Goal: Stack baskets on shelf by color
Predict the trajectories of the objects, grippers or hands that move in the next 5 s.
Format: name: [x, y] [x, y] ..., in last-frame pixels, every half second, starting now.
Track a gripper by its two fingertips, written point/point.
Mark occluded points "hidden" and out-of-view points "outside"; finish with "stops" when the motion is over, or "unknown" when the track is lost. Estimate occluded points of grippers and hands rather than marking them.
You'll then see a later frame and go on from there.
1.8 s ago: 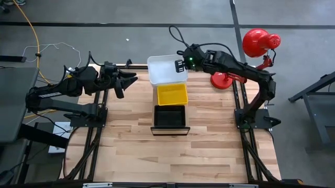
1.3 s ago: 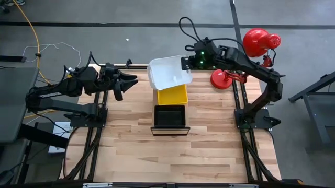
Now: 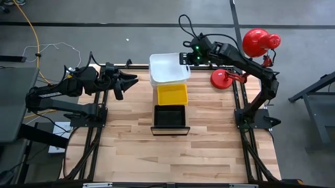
robot's left gripper: [137, 76]/[138, 80] [137, 76]/[138, 80] [137, 76]/[138, 80] [137, 77]/[138, 80] [137, 77]/[138, 80] [137, 77]/[138, 80] [137, 76]/[138, 79] [136, 73]/[138, 77] [136, 74]/[138, 78] [134, 85]/[134, 87] [125, 99]/[125, 99]
robot's right gripper: [185, 61]/[185, 61] [188, 63]/[188, 63] [189, 60]/[189, 60] [190, 60]/[190, 60] [189, 61]/[190, 61] [187, 58]/[193, 58] [197, 74]/[200, 72] [196, 78]/[196, 78] [189, 79]/[189, 79] [189, 79]/[189, 79] [185, 84]/[185, 84]

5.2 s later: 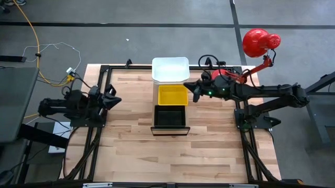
robot's left gripper: [121, 100]/[121, 100] [128, 106]/[128, 106] [131, 112]/[131, 112] stops
robot's right gripper: [184, 84]/[184, 84] [182, 90]/[182, 90] [193, 103]/[193, 103] [209, 108]/[209, 108] [213, 106]/[213, 106] [210, 103]/[210, 103] stops

